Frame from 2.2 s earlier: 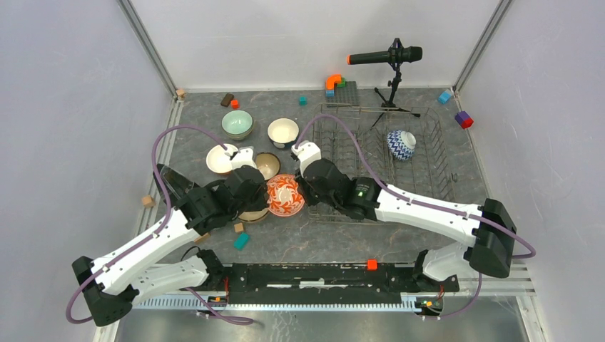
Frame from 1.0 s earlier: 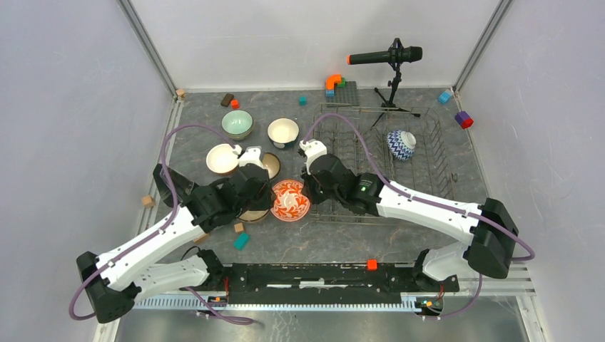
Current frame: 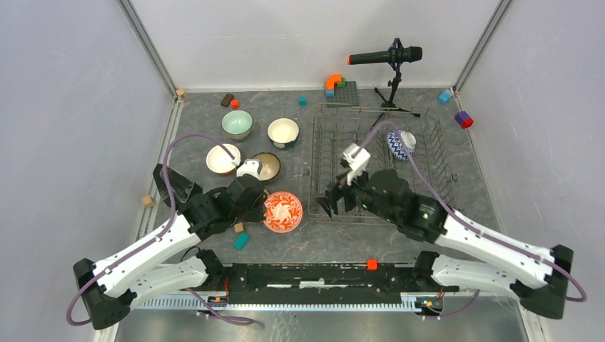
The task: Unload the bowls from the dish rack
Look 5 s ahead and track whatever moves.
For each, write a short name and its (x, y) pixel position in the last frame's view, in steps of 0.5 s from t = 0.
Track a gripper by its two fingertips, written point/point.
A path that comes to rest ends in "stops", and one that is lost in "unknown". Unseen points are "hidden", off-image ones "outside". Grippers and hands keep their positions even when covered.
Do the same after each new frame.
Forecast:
orange floral bowl: (282, 212) (281, 230) stops
robot's left gripper: (265, 209)/(265, 209) (264, 228)/(264, 228) (267, 231)/(267, 231) (266, 229)/(275, 227) (257, 217)/(281, 215) (261, 176)/(286, 178) (263, 177)/(288, 181) (264, 180)/(289, 183) (268, 184)/(293, 188) stops
robot's right gripper: (316, 195)/(336, 177) (333, 213)/(351, 195) (334, 218)/(351, 201) (335, 216)/(355, 199) (343, 202)/(365, 186) (363, 138)/(393, 135) (396, 133)/(418, 142) (403, 136)/(423, 147) (403, 133)/(419, 144) stops

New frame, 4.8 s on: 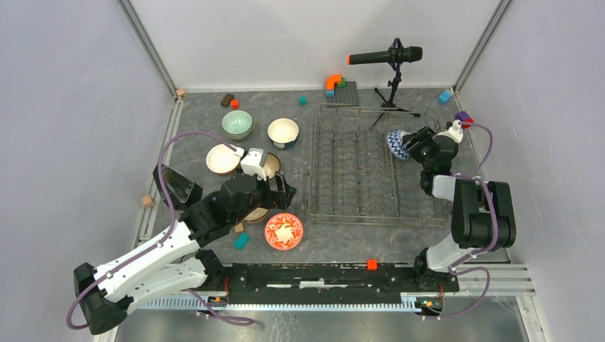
blue zigzag bowl with red interior: (401, 145) (401, 145) (400, 144) (401, 144) (402, 146) (404, 149) (404, 151) (404, 147) (400, 143) (393, 147) (387, 153)
robot's left gripper: (270, 185)/(294, 189) (270, 185)/(295, 189) (270, 185)/(295, 189) (271, 185)/(295, 189) (271, 186)/(296, 190) (272, 186)/(296, 190) (272, 186)/(296, 190) (272, 186)/(296, 190) (271, 186)/(296, 189) (269, 174)/(294, 176) (296, 156)/(317, 159)
robot's right gripper: (406, 136)/(417, 145) (406, 135)/(418, 144) (406, 134)/(415, 141) (407, 134)/(416, 140) (410, 137)/(419, 143) (413, 138)/(422, 144) (413, 140)/(422, 147) (413, 137)/(420, 145) (411, 138)/(414, 145) (405, 143)/(405, 148) (402, 146)/(398, 149)

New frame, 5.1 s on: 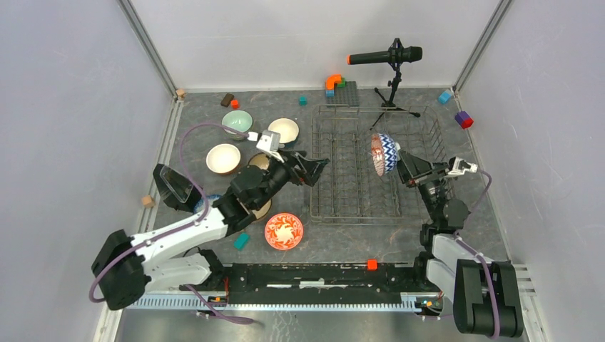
blue zigzag bowl with red interior: (385, 154) (377, 162) (372, 169) (371, 169) (371, 169) (371, 170) (371, 171) (372, 173) (368, 174) (354, 170) (333, 163)
robot's left gripper: (308, 152)/(328, 158) (337, 142)/(355, 162) (350, 139)/(365, 164) (355, 138)/(367, 161) (360, 147)/(365, 159) (362, 151)/(365, 158) (364, 154)/(364, 154) (363, 155)/(364, 155) (361, 156)/(361, 156) (348, 160)/(348, 160) (333, 157)/(333, 158)
robot's right gripper: (400, 150)/(396, 153) (393, 156)/(388, 159) (386, 161)/(382, 163) (386, 161)/(381, 163) (386, 161)/(381, 163) (385, 162)/(381, 164) (385, 162)/(380, 164) (386, 162)/(379, 165) (382, 161)/(376, 165) (376, 149)/(378, 151) (368, 140)/(378, 138)

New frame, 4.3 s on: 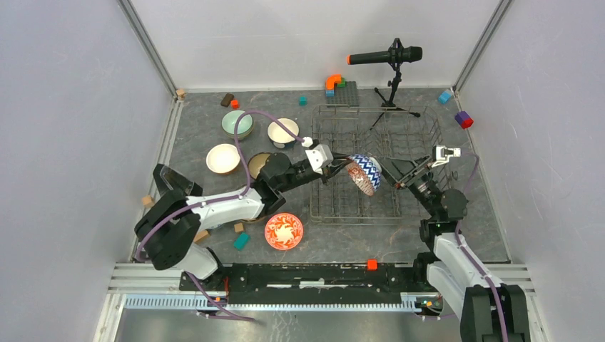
blue zigzag bowl with red interior: (364, 174) (343, 166) (321, 159) (299, 171) (295, 179) (292, 184) (290, 186) (290, 187) (291, 190) (292, 199) (287, 205)
robot's left gripper: (355, 157)/(355, 157) (343, 159)/(343, 160) (313, 150)/(313, 150) (283, 171)/(283, 171) (282, 184)/(282, 184) (273, 190)/(273, 190) (275, 192)/(275, 192) (274, 193)/(274, 193) (273, 195)/(274, 195) (265, 194)/(272, 193) (264, 207)/(273, 206)
robot's right gripper: (378, 157)/(376, 160) (372, 146)/(377, 146) (368, 117)/(387, 110) (342, 112)/(376, 103) (331, 148)/(360, 134) (313, 171)/(323, 163) (305, 180)/(315, 172) (304, 180)/(311, 176) (306, 178)/(306, 178) (307, 187)/(307, 187) (301, 191)/(301, 191)

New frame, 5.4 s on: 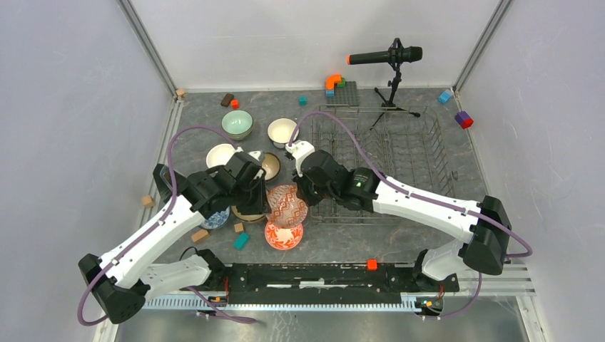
blue zigzag bowl with red interior: (285, 206) (283, 211) (281, 211) (281, 210) (280, 212) (278, 217) (279, 222) (280, 224) (281, 225) stops
robot's left gripper: (268, 211)/(270, 211) (266, 213)/(266, 213) (259, 218)/(259, 218) (267, 205)/(267, 205) (264, 206)/(264, 206) (262, 222)/(262, 222) (262, 225)/(262, 225) (262, 228)/(262, 228) (265, 229)/(265, 229) stops
robot's right gripper: (300, 192)/(300, 192) (289, 198)/(305, 185) (328, 206)/(347, 187) (341, 205)/(361, 188) (346, 202)/(367, 187) (346, 204)/(367, 190) stops

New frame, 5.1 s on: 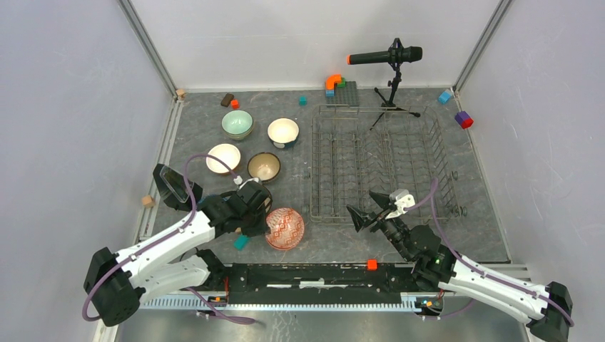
robot's left gripper: (268, 231)/(268, 231) (269, 232)/(271, 231) (269, 232)/(272, 231) (265, 233)/(269, 232) (262, 229)/(266, 228) (263, 230)/(265, 229) (265, 230)/(265, 230) (265, 230)/(265, 230) (265, 230)/(265, 230) (261, 230)/(269, 228) (247, 199)/(270, 195)

